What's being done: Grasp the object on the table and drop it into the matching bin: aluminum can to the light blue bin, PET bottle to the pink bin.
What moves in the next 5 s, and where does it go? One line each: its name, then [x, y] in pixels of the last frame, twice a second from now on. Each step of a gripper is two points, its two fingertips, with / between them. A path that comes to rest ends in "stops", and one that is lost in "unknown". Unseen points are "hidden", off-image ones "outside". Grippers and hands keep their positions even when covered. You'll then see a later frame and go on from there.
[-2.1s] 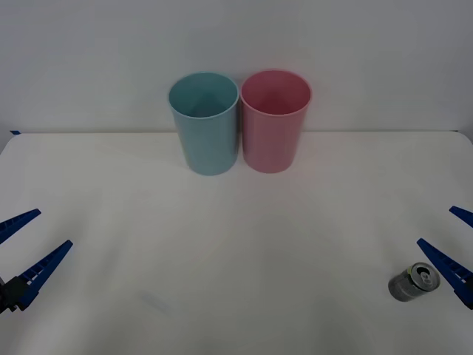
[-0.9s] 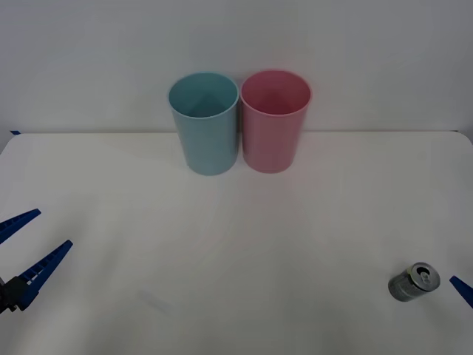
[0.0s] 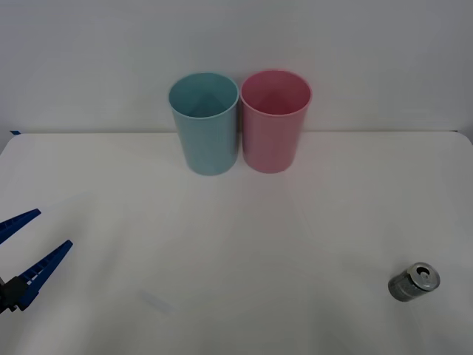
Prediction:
aluminum Pepsi can: [414, 282] [414, 282] [414, 282] [414, 282] [414, 282] [414, 282] [414, 282] [414, 282] [412, 279] [410, 275] [411, 265]
robot's right gripper: outside outside outside [446, 346]/outside [420, 326]/[454, 303] [403, 305]/[436, 284] [390, 288]/[424, 269] [381, 280]/[415, 261] [387, 275]/[408, 263] [396, 266]/[399, 265] [398, 257]/[400, 256]

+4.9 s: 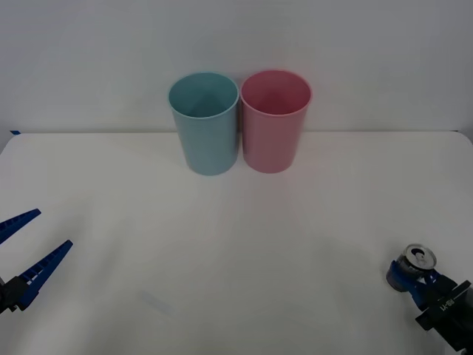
aluminum Pepsi can: [411, 268] [410, 250] [398, 220] [379, 180] [343, 139] [302, 104] [264, 73] [224, 52] [199, 45] [193, 51] [203, 110]
robot's right gripper: [397, 259]/[400, 258] [395, 242]/[398, 240] [382, 213]/[385, 211] [363, 173]/[365, 171] [324, 134]/[326, 132] [285, 102]/[288, 99] [248, 71]/[250, 69] [212, 50]/[214, 48] [188, 43]/[191, 41] [184, 45]/[187, 43] [168, 51]/[201, 35]

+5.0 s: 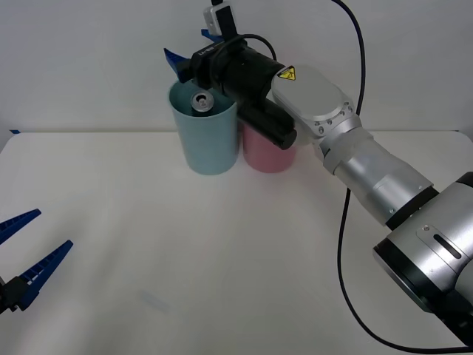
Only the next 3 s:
robot's right gripper: [168, 51]/[201, 35] [169, 56]/[210, 37] [195, 86]/[234, 60] [248, 137]/[288, 105] [322, 187]/[357, 149] [380, 208]/[424, 174] [412, 233]/[453, 198]

